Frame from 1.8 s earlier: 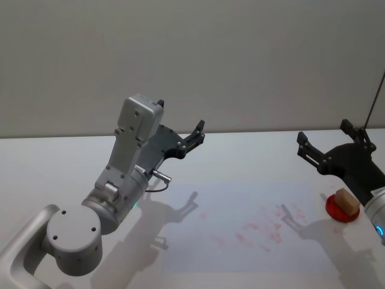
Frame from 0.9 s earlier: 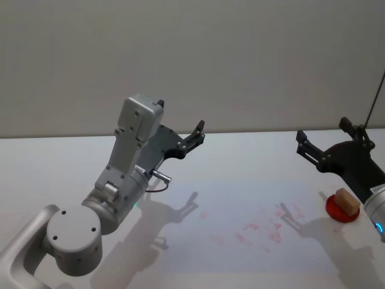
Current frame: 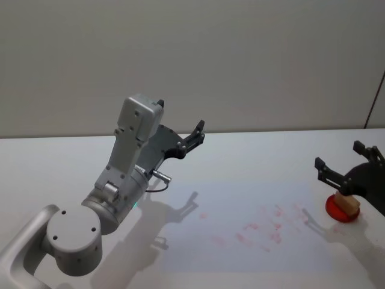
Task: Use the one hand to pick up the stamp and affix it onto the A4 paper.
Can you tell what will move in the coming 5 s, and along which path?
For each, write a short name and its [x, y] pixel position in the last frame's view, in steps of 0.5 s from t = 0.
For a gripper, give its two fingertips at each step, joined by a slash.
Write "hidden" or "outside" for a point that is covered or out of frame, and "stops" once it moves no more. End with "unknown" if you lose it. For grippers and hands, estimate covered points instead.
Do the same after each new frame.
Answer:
wooden stamp: [346, 202] [346, 202] [346, 202] [346, 202] [346, 202] [346, 202] [346, 202] [346, 202] [346, 202] [343, 202] [338, 194]
robot's right gripper: [317, 163]/[353, 147] [328, 177]/[363, 160] [334, 189]/[369, 172] [337, 195]/[371, 178] [333, 198]/[367, 182] [333, 201]/[367, 185] [331, 206]/[364, 189] [328, 209]/[360, 192] [329, 207]/[353, 194] [334, 202]/[344, 197] [329, 193]/[336, 190]

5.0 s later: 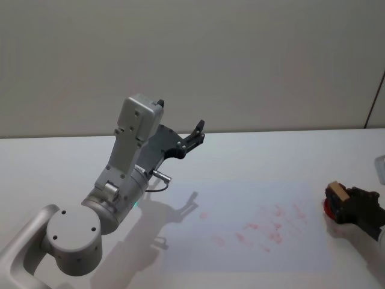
wooden stamp: [338, 194] [315, 179] [292, 199] [284, 217] [287, 235] [289, 245] [293, 247] [296, 244] [295, 239] [294, 208] [298, 182]
white A4 paper with red marks: [243, 226] [243, 226] [243, 226] [243, 226] [243, 226] [244, 225] [247, 225] [251, 221] [252, 216] [252, 213] [251, 213]
robot's right gripper: [329, 193]/[336, 190] [304, 178]/[312, 174] [279, 193]/[286, 188] [270, 227]/[275, 220] [276, 242]/[281, 235] [279, 249]/[283, 241] [283, 250]/[288, 242] [287, 248]/[292, 241] [287, 242]/[292, 236] [278, 205]/[284, 199] [286, 177]/[292, 172]

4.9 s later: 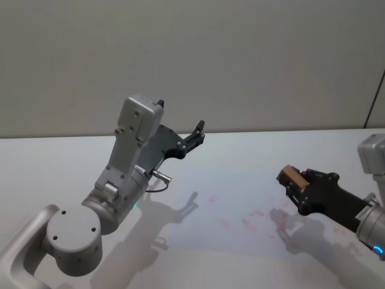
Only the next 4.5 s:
wooden stamp: [293, 179] [320, 192] [337, 200] [340, 202] stops
robot's right gripper: [282, 179]/[289, 174] [307, 185]/[314, 180] [334, 205]/[341, 200] [337, 206]/[344, 201] [334, 206]/[341, 201] [332, 201]/[339, 196] [331, 201]/[339, 195] [325, 196]/[348, 182] [321, 181]/[354, 164] [324, 173]/[359, 157]

